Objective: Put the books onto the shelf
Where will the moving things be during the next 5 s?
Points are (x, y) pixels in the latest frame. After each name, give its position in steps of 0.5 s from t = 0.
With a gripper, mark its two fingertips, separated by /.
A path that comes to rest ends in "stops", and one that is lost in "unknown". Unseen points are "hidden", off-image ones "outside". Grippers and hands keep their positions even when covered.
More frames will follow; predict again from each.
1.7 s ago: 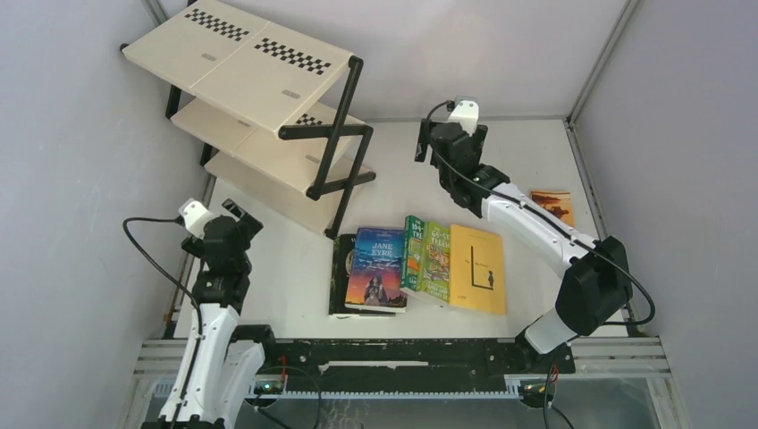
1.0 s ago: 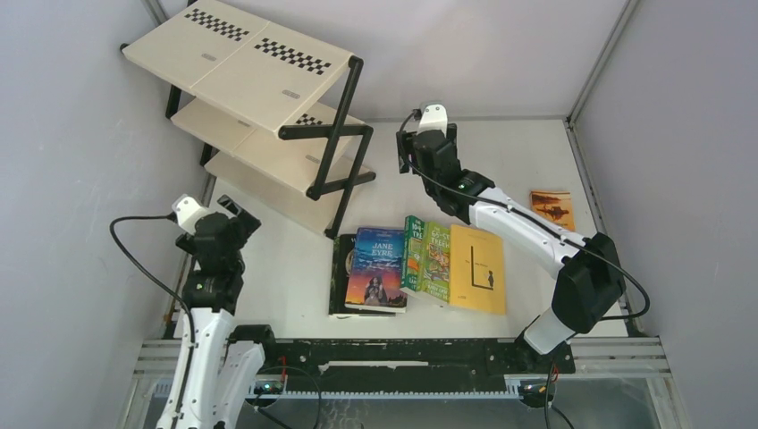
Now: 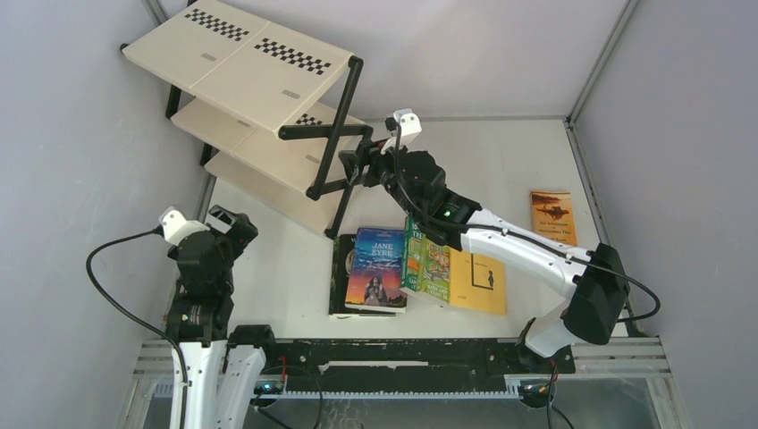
beige three-tier shelf: (257, 109) (257, 109) (257, 109) (257, 109) (258, 107) (264, 105) (289, 100) (318, 97) (342, 95) (363, 93) (384, 92)
robot's left gripper: (216, 240)/(242, 215) (220, 238)/(246, 214) (221, 237)/(247, 213) (221, 236)/(248, 212) (222, 232)/(247, 207) (221, 226)/(246, 201) (225, 220)/(247, 194) (230, 210)/(252, 184) (250, 191)/(265, 165) (275, 145)/(285, 120) (275, 110)/(293, 90)
robot's right gripper: (340, 154)/(363, 148) (326, 163)/(346, 159) (324, 162)/(341, 161) (316, 166)/(328, 164) (319, 159)/(324, 159) (335, 149)/(340, 149) (369, 129)/(375, 130) (404, 119)/(409, 121) (443, 117)/(447, 119) (480, 107)/(483, 110) (480, 112)/(483, 114)

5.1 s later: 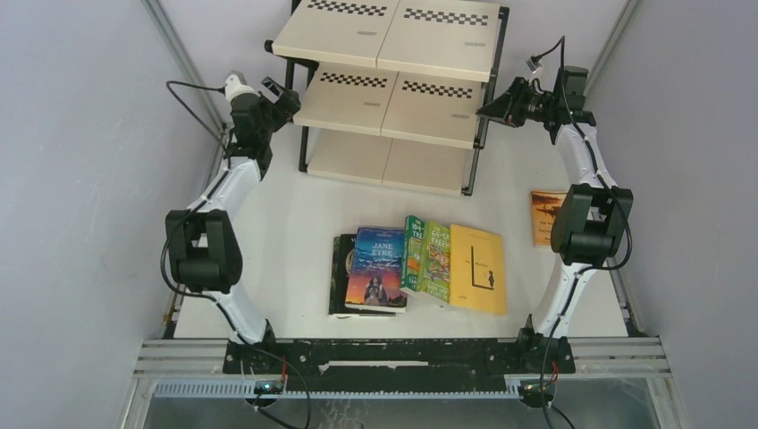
beige three-tier shelf: (390, 91) (390, 91) (391, 91) (391, 92) (388, 99) (385, 105) (392, 105) stops
robot's left gripper: (274, 112)/(296, 94) (278, 111)/(299, 99) (287, 104)/(293, 102) (287, 115)/(294, 112) (279, 129)/(286, 126) (276, 136)/(283, 133) (285, 137)/(293, 134) (282, 143)/(302, 133) (276, 149)/(303, 135) (258, 160)/(289, 143) (258, 180)/(287, 165)
robot's right gripper: (480, 112)/(483, 114) (479, 112)/(482, 114) (481, 109)/(484, 112) (484, 107)/(488, 109) (481, 111)/(485, 113) (480, 118)/(484, 121) (489, 117)/(493, 120) (487, 115)/(494, 122) (485, 119)/(494, 127) (495, 128)/(507, 138) (500, 143)/(507, 148)

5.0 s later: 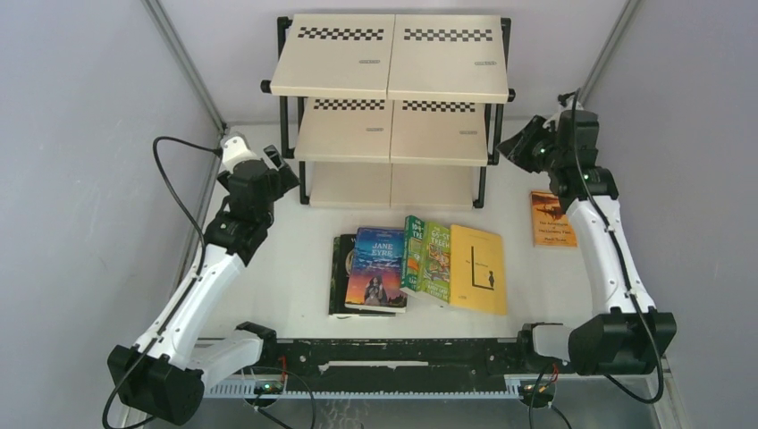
robot's left gripper: (258, 181)/(286, 166) (259, 184)/(287, 169) (263, 184)/(291, 170) (264, 182)/(292, 168) (265, 181)/(293, 167) (268, 183)/(295, 169) (268, 183)/(295, 169) (267, 182)/(296, 168) (286, 181)/(316, 169) (321, 190)/(351, 185) (339, 202)/(369, 201)
robot's right gripper: (499, 147)/(502, 149) (483, 152)/(483, 152) (480, 148)/(480, 148) (463, 161)/(463, 161) (456, 167)/(456, 167) (456, 163)/(456, 163) (458, 160)/(458, 160) (454, 158)/(458, 159) (473, 183)/(489, 190) (531, 202)/(543, 223) (557, 211)/(563, 239)

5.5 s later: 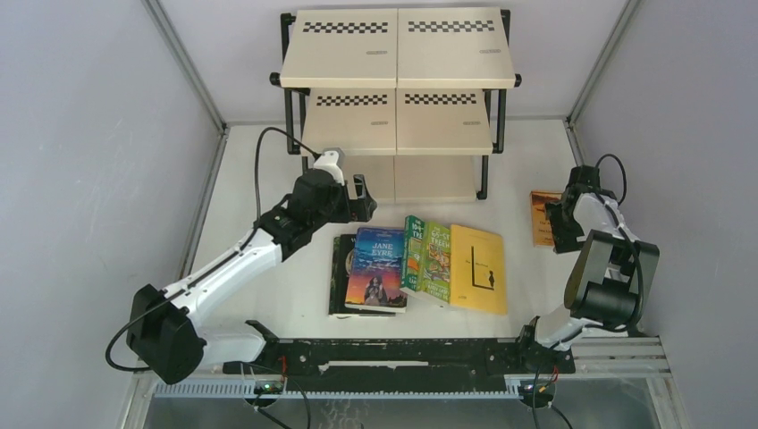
small orange book: (554, 218) (554, 218) (553, 218) (547, 214) (544, 211) (544, 211) (544, 211) (544, 211) (544, 211) (542, 209) (538, 203)
robot's right gripper: (551, 223)/(558, 250) (546, 227)/(551, 251) (547, 231)/(549, 246) (536, 235)/(536, 235) (518, 236)/(518, 236) (537, 216)/(544, 234) (565, 230)/(575, 249) (562, 223)/(574, 241) (554, 218)/(566, 236) (551, 217)/(556, 225) (549, 217)/(549, 217)

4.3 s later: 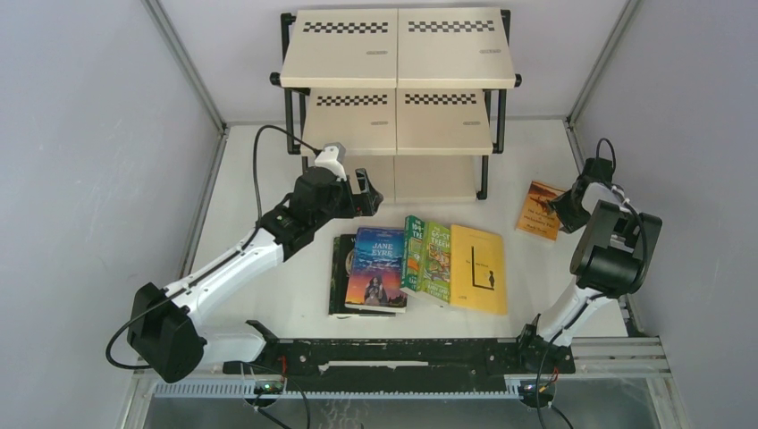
small orange book: (544, 211) (539, 205) (534, 201) (530, 200) (528, 199) (528, 198) (528, 197) (527, 196) (524, 197) (516, 202) (500, 212)
robot's left gripper: (352, 197)/(381, 196) (353, 196)/(381, 195) (353, 197)/(381, 195) (355, 202)/(384, 201) (356, 203)/(385, 203) (356, 205)/(386, 204) (357, 206)/(386, 206) (357, 206)/(386, 205) (356, 203)/(386, 203) (359, 205)/(388, 205) (370, 213)/(397, 212)
robot's right gripper: (551, 216)/(560, 228) (550, 218)/(550, 218) (541, 212)/(541, 212) (538, 201)/(538, 201) (522, 213)/(532, 227) (518, 218)/(528, 232) (522, 219)/(523, 219) (524, 216)/(524, 216) (525, 212)/(525, 212) (526, 208)/(526, 208) (510, 213)/(510, 213)

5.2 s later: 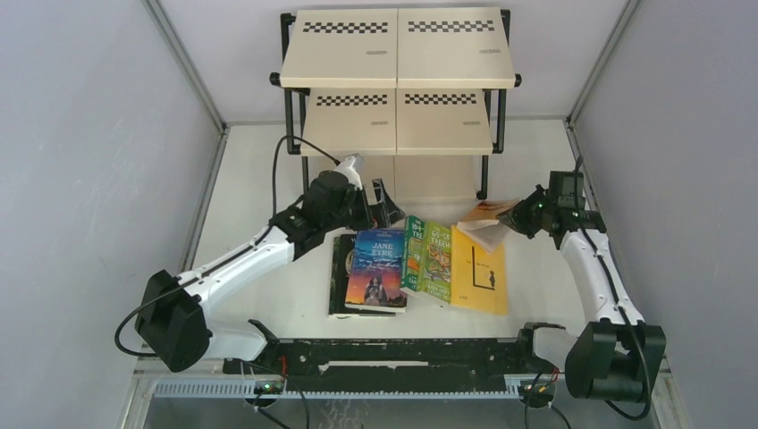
small orange book: (490, 218) (466, 222) (454, 225) (486, 230) (512, 235) (512, 235) (513, 235) (513, 235) (511, 236) (510, 238) (506, 246)
robot's left gripper: (377, 217)/(403, 215) (387, 223)/(412, 218) (394, 227)/(418, 220) (397, 230)/(421, 223) (398, 235)/(424, 231) (423, 225)/(450, 228) (428, 227)/(455, 232) (425, 229)/(452, 236) (423, 230)/(450, 237) (422, 230)/(449, 237) (411, 242)/(438, 249)
robot's right gripper: (499, 217)/(499, 217) (473, 226)/(473, 226) (449, 234)/(449, 234) (443, 240)/(443, 240) (512, 217)/(517, 225) (546, 225)/(550, 233) (552, 219)/(555, 226) (542, 215)/(546, 221) (536, 216)/(540, 223) (532, 219)/(535, 225) (522, 226)/(527, 233)

